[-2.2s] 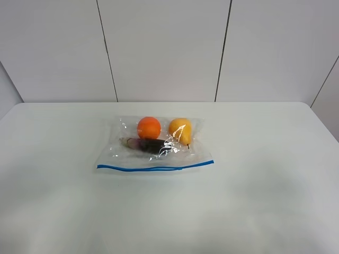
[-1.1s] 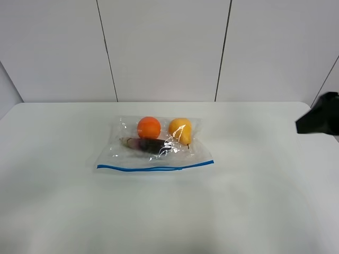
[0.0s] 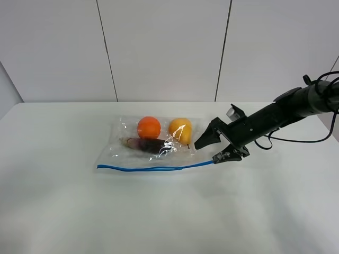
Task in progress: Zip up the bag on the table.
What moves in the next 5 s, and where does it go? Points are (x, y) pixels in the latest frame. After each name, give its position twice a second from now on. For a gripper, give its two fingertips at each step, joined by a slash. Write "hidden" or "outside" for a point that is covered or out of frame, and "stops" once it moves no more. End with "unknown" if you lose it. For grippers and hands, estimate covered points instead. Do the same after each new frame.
clear zip bag with blue seal holding produce: (155, 144) (155, 144) (155, 143) (155, 144) (152, 133) (150, 123) stops
left gripper: outside outside outside outside outside outside outside outside (8, 51)/(26, 101) (54, 63)/(66, 110) (131, 84)/(131, 129)
right gripper: (196, 148)/(214, 162) (187, 161)/(202, 171) (192, 164)/(197, 168) (193, 165)/(196, 168) (186, 144)/(187, 147) (179, 126)/(181, 130) stops

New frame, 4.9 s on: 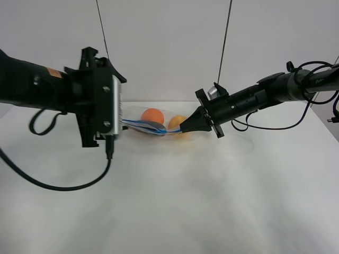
left gripper: (127, 81)/(128, 128) (152, 101)/(152, 138) (165, 113)/(163, 141) (166, 120)/(165, 138) (168, 127)/(167, 135) (165, 130)/(165, 133) (163, 130)/(163, 132) (161, 128)/(161, 130) (145, 121)/(145, 123) (117, 113)/(117, 115) (102, 110)/(102, 112)

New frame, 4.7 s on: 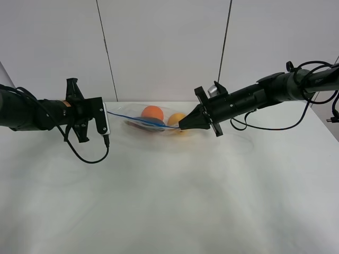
left gripper: (104, 111)/(104, 113) (100, 110)/(100, 112) (76, 106)/(82, 111) (73, 105)/(79, 104) (78, 104)/(85, 102) (48, 117)/(75, 117) (31, 136)/(66, 134) (8, 153)/(45, 151) (0, 186)/(12, 183) outside outside

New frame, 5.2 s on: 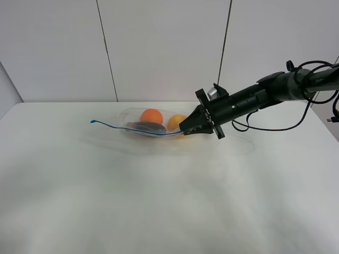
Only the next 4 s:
clear zip bag with blue seal holding produce: (149, 124) (150, 141) stops
right gripper: (180, 128)/(184, 134) (190, 129)/(213, 139) (232, 125)/(263, 121) (254, 137)/(290, 134) (283, 173)/(315, 172) (318, 226)/(338, 231) (338, 221)/(338, 228) outside outside

